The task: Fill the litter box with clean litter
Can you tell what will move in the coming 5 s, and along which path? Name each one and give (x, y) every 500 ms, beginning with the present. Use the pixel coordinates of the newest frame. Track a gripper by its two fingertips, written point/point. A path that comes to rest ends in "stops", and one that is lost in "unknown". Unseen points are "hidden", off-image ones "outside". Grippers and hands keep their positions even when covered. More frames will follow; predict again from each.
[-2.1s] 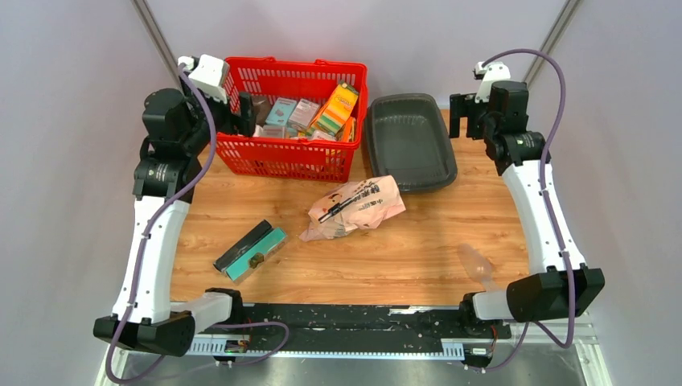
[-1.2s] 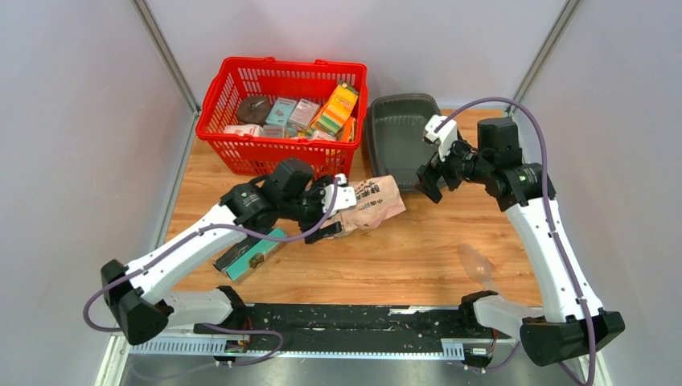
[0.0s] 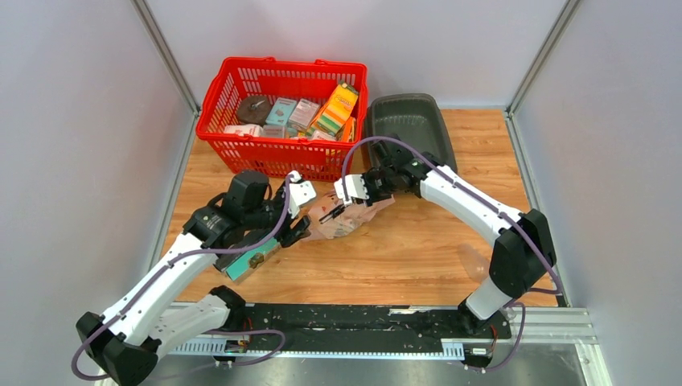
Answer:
pink cat litter bag: (345, 213) (329, 215) (338, 214) (340, 211) (340, 211) (340, 211) (344, 213) (353, 215) (349, 217) (348, 219) (350, 224)
black bag clip: (332, 212) (317, 209) (319, 214) (320, 213) (320, 213) (320, 213) (324, 217) (341, 224) (340, 224) (342, 224) (351, 224)
robot's left gripper: (300, 212)/(310, 232) (289, 216)/(301, 233) (288, 215)/(300, 232) (284, 191)/(302, 210) (272, 183)/(292, 200) (277, 203)/(293, 213) (296, 209)/(309, 218) (310, 218)/(321, 229) (305, 220)/(318, 226) (311, 225)/(323, 231) (297, 222)/(309, 231)
robot's right gripper: (363, 196)/(362, 192) (345, 189)/(345, 189) (351, 195)/(349, 166) (393, 180)/(419, 159) (399, 180)/(426, 166) (369, 186)/(392, 176) (343, 188)/(366, 184) (373, 176)/(401, 169) (352, 211)/(377, 208) (351, 199)/(364, 197) (357, 210)/(358, 209)

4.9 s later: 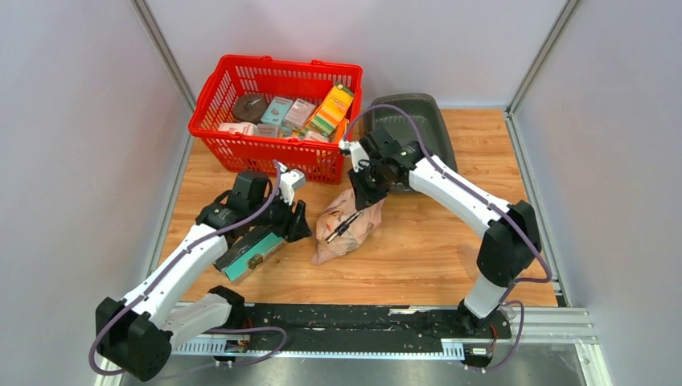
black bag clip: (343, 227) (383, 211) (384, 212) (383, 214) (381, 217) (374, 216) (363, 210) (357, 207) (356, 206) (358, 205) (370, 198)
robot's left gripper: (300, 224)/(311, 233) (288, 220)/(300, 232) (292, 193)/(301, 220) (346, 176)/(342, 202) (343, 209)/(342, 210) (323, 211)/(323, 211) stops
robot's right gripper: (357, 208)/(358, 208) (327, 181)/(327, 181) (346, 200)/(347, 173) (392, 209)/(401, 184) (397, 216)/(408, 190) (394, 213)/(405, 189) (379, 208)/(384, 182) (371, 217)/(369, 191) (360, 217)/(360, 202) (359, 205)/(360, 197) (374, 190)/(374, 189)

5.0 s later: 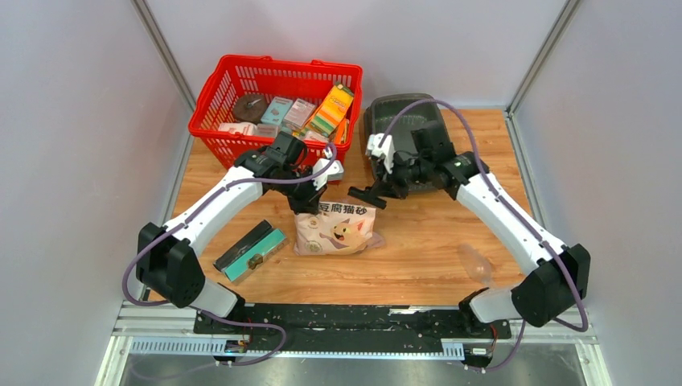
pink cat litter bag: (337, 229) (337, 229) (337, 229) (337, 228) (336, 222) (336, 216) stops
black bag clip: (368, 196) (397, 220) (406, 254) stops
robot's left gripper: (319, 213)/(319, 213) (319, 213)/(319, 213) (319, 214)/(319, 214) (320, 215)/(320, 215) (306, 188)/(320, 202) (289, 192)/(305, 188) (312, 179)/(313, 178) (310, 185)/(310, 185) (309, 190)/(309, 190) (303, 158)/(310, 173) (315, 173)/(317, 192)
robot's right gripper: (372, 192)/(372, 191) (401, 214)/(401, 213) (406, 247)/(409, 244) (432, 240)/(445, 228) (439, 232)/(457, 215) (404, 213)/(417, 194) (394, 213)/(406, 194) (377, 179)/(396, 170) (347, 193)/(351, 180) (342, 178)/(342, 178) (338, 178)/(338, 178)

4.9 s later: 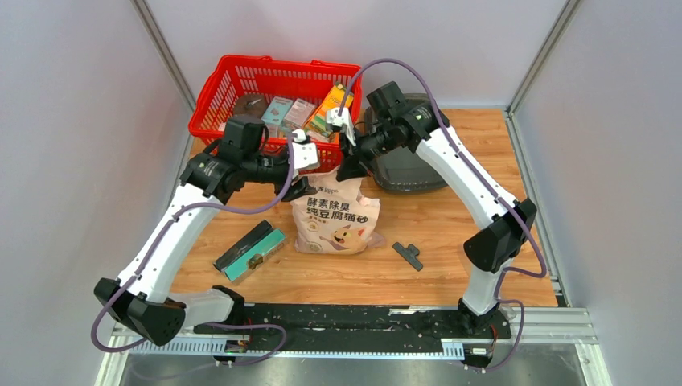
robot's left gripper: (314, 170)/(317, 191) (317, 181)/(317, 181) (313, 191)/(313, 191) (312, 192)/(312, 192) (310, 192)/(310, 192) (305, 196)/(305, 196) (306, 196)/(306, 196) (305, 194)/(305, 194) (303, 189)/(303, 189) (306, 181)/(306, 181) (312, 178)/(312, 178)
robot's right gripper: (338, 178)/(338, 178) (337, 179)/(341, 160) (361, 186)/(379, 171) (360, 203)/(377, 191) (350, 200)/(371, 194) (363, 202)/(389, 187) (358, 204)/(381, 190) (362, 205)/(375, 198) (366, 190)/(366, 190) (380, 172)/(380, 172) (376, 169)/(380, 168)

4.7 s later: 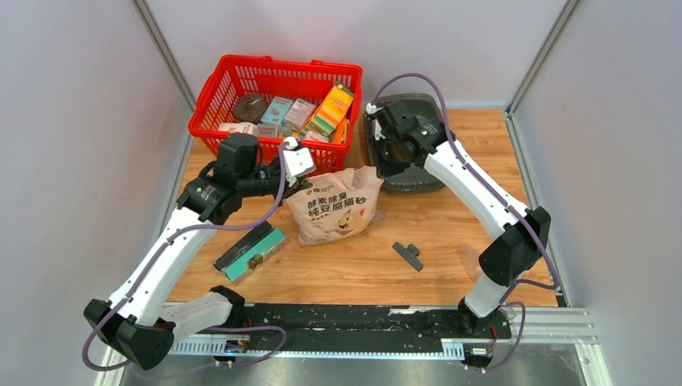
pink cat litter bag: (335, 206) (332, 200) (330, 195) stops
clear plastic scoop: (478, 268) (478, 268) (478, 268) (478, 268) hidden (450, 190) (381, 182) (370, 179) (369, 168) (369, 158) (373, 147)
robot's left gripper: (311, 183)/(311, 183) (315, 173)/(315, 173) (310, 149)/(318, 168) (307, 155)/(317, 177) (307, 158)/(317, 180) (325, 168)/(330, 193) (341, 159)/(339, 183) (350, 152)/(347, 165) (346, 166)/(346, 166) (321, 155)/(321, 155) (337, 160)/(337, 160)
robot's right gripper: (380, 174)/(380, 174) (377, 162)/(400, 155) (445, 237)/(472, 218) (481, 285)/(506, 268) (492, 289)/(497, 285) (463, 186)/(466, 184) (389, 196)/(389, 193) (379, 202)/(379, 199) (384, 199)/(386, 187) (404, 159)/(425, 130) (385, 136)/(399, 122)

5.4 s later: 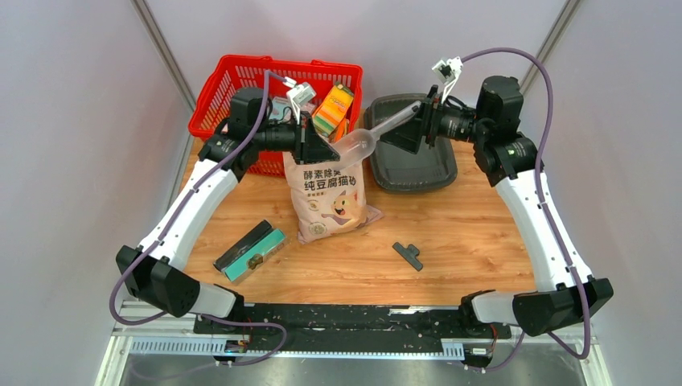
clear plastic scoop: (373, 135) (373, 138) (373, 138) (372, 135) (389, 130) (384, 135) (379, 141) (374, 146) (373, 155) (371, 165) (370, 173)
robot's left gripper: (339, 156)/(339, 156) (340, 156)/(340, 156) (341, 155)/(341, 155) (340, 151)/(341, 153) (316, 125)/(326, 143) (312, 141)/(318, 158) (317, 161)/(317, 161) (314, 177)/(314, 177) (317, 177)/(317, 177) (321, 175)/(321, 175) (322, 174)/(322, 174)
robot's right gripper: (380, 136)/(389, 125) (377, 133)/(382, 126) (377, 132)/(381, 127) (377, 130)/(379, 128) (396, 125)/(400, 122) (387, 119)/(392, 117) (376, 127)/(381, 125) (378, 133)/(382, 131) (375, 158)/(381, 155) (370, 162)/(376, 160) (370, 173)/(376, 171)

